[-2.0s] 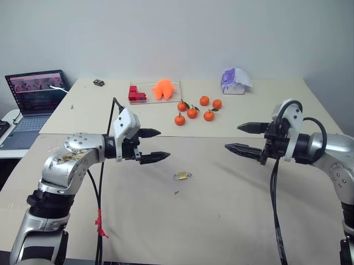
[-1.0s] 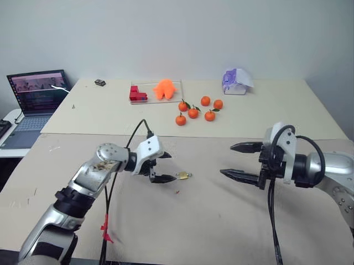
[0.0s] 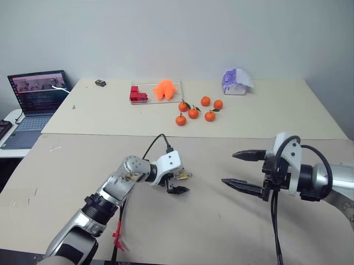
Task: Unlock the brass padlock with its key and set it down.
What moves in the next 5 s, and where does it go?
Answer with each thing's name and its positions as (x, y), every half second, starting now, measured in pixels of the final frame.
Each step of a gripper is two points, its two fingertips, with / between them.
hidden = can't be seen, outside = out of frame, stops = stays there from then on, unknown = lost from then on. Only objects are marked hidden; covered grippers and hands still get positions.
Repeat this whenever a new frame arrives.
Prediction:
brass padlock: (181, 176) (181, 176) (181, 176) (183, 173) (191, 164) (189, 154) (194, 149) (195, 150) (195, 151) (193, 153) (193, 153)
small silver key: (189, 175) (189, 175) (189, 175) (191, 172) (200, 167) (198, 156) (202, 151) (203, 151) (203, 153) (201, 156) (202, 156)
left gripper: (184, 168)/(190, 190) (185, 168)/(191, 188) (185, 169)/(190, 185) (186, 168)/(189, 177) (197, 162)/(195, 171) (195, 152)/(193, 161) (199, 148)/(197, 155) (201, 148)/(198, 156) (200, 149)/(198, 158) (199, 152)/(195, 160) (199, 151)/(196, 161)
right gripper: (232, 156)/(221, 180) (232, 154)/(221, 177) (232, 153)/(221, 177) (232, 153)/(221, 177) (226, 131)/(214, 158) (212, 142)/(206, 171) (205, 136)/(199, 167) (203, 145)/(200, 162) (204, 148)/(202, 161) (203, 148)/(201, 160) (200, 153)/(199, 158)

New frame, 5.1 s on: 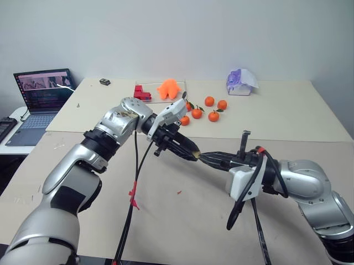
brass padlock: (194, 153) (193, 153) (194, 153) (195, 154) (197, 158) (198, 164) (197, 164) (197, 163) (196, 161) (195, 158) (195, 155)
small silver key: (202, 156) (201, 155) (202, 155) (204, 157) (206, 162) (207, 167) (206, 168) (206, 165) (205, 163) (205, 161) (205, 157)
left gripper: (200, 151)/(196, 161) (200, 150)/(195, 160) (201, 150)/(197, 160) (201, 152)/(198, 161) (204, 157)/(200, 166) (204, 162)/(201, 171) (204, 162)/(200, 171) (204, 161)/(200, 170) (202, 158)/(200, 167) (207, 143)/(203, 155) (201, 130)/(197, 139)
right gripper: (200, 155)/(199, 158) (199, 153)/(198, 157) (201, 146)/(199, 157) (206, 141)/(203, 162) (206, 143)/(203, 165) (204, 148)/(200, 169) (202, 152)/(199, 171) (200, 152)/(197, 168) (198, 158)/(197, 165) (199, 155)/(197, 162) (200, 152)/(198, 159)

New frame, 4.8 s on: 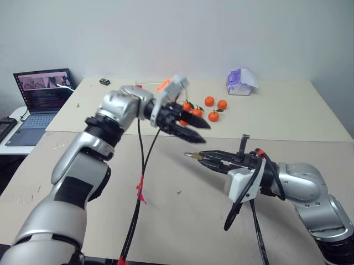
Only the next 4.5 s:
brass padlock: (194, 156) (196, 153) (195, 149) (194, 147) (196, 138) (194, 142) (188, 157) (186, 168) (189, 170) (190, 170)
small silver key: (204, 158) (206, 155) (205, 150) (204, 149) (207, 139) (205, 143) (198, 157) (194, 168) (197, 169) (199, 170)
left gripper: (211, 128)/(206, 142) (185, 133)/(184, 135) (190, 145)/(189, 147) (191, 144)/(190, 147) (192, 143)/(191, 145) (182, 136)/(181, 141) (168, 136)/(166, 155) (160, 141)/(158, 167) (164, 143)/(162, 169) (170, 143)/(169, 168)
right gripper: (199, 153)/(197, 160) (201, 150)/(200, 157) (200, 145)/(199, 153) (198, 143)/(197, 151) (201, 134)/(199, 142) (199, 138)/(197, 146) (192, 153)/(192, 160) (189, 165)/(189, 171) (212, 157)/(215, 172) (225, 157)/(227, 178)

